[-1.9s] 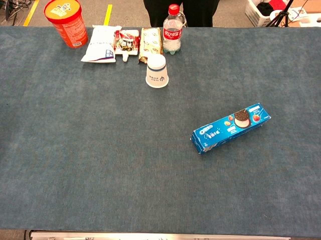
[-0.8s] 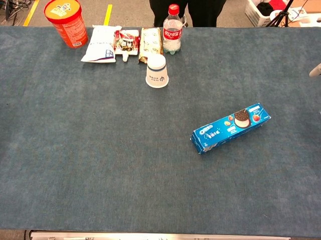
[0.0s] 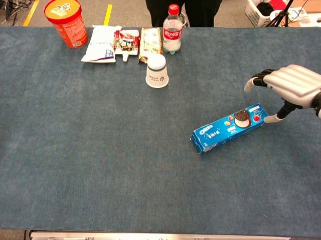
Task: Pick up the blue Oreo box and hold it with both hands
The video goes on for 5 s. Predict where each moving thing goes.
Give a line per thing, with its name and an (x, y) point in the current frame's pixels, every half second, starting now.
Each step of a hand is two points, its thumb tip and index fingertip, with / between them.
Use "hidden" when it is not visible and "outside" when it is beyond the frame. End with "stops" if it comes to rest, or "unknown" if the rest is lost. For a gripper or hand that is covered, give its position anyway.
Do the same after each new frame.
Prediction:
blue Oreo box: (231, 128) (231, 128) (231, 128) (231, 128) (231, 129) (230, 128) (226, 123) (217, 110) (204, 95) (184, 94) (164, 92)
left robot hand: outside outside outside outside outside outside outside outside (32, 128)/(38, 79) (71, 109)/(74, 58) (87, 109)/(92, 57)
right robot hand: (265, 120)/(246, 91) (261, 125)/(241, 97) (258, 131)/(238, 104) (255, 131)/(240, 109) (258, 131)/(244, 110) (257, 131)/(246, 109) (253, 127)/(245, 105) (245, 116)/(239, 92) (233, 101)/(226, 77) (214, 98)/(206, 76) (194, 96)/(185, 73)

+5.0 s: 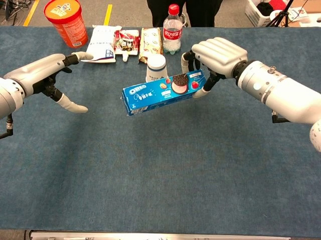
blue Oreo box: (164, 92) (152, 88) (138, 84) (126, 81) (120, 79) (119, 79) (117, 80) (117, 78) (116, 76) (112, 73) (108, 71)
left robot hand: (87, 109)/(92, 57) (96, 106)/(99, 55) (95, 101)/(97, 48) (94, 98)/(95, 44) (94, 99)/(95, 46) (95, 98)/(94, 47) (93, 94)/(93, 54) (93, 90)/(89, 60) (92, 85)/(85, 59) (89, 81)/(81, 57) (87, 79)/(77, 56)
right robot hand: (194, 96)/(185, 73) (181, 93)/(175, 70) (168, 91)/(162, 67) (157, 89)/(151, 65) (151, 88)/(147, 63) (149, 89)/(146, 64) (147, 91)/(145, 66) (146, 93)/(144, 67) (145, 92)/(143, 67) (148, 94)/(140, 59) (150, 95)/(136, 46)

